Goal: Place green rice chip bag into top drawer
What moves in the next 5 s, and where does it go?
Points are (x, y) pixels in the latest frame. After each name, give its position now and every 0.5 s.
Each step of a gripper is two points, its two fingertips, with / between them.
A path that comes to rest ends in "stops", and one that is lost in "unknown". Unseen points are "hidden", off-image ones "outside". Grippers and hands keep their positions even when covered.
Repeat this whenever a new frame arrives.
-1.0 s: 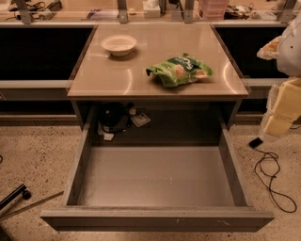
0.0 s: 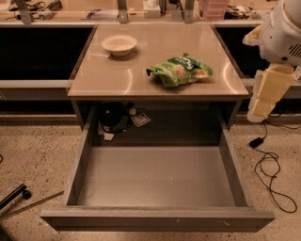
green rice chip bag: (179, 71) (179, 71) (179, 71) (179, 71) (179, 71) (179, 71) (179, 71) (179, 70) (179, 72) (188, 88) (191, 112)
robot gripper: (254, 120)/(244, 42) (237, 91)/(225, 23) (220, 72)/(207, 13) (205, 74)/(194, 20) (202, 77)/(192, 23) (187, 84)/(180, 37) (172, 90)/(167, 51) (170, 85)/(167, 57) (170, 80)/(168, 60) (181, 92)/(180, 72) (182, 117)/(181, 97)

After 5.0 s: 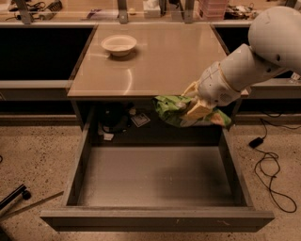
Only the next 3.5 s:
green rice chip bag: (191, 112) (184, 122) (178, 141) (168, 164) (160, 168) (157, 167) stops
robot gripper: (182, 117)/(181, 97) (175, 127)/(175, 106) (170, 145)/(170, 125) (164, 168)/(163, 148) (156, 176)/(156, 155) (151, 180)/(153, 157) (151, 182)/(152, 155) (151, 184)/(152, 154)

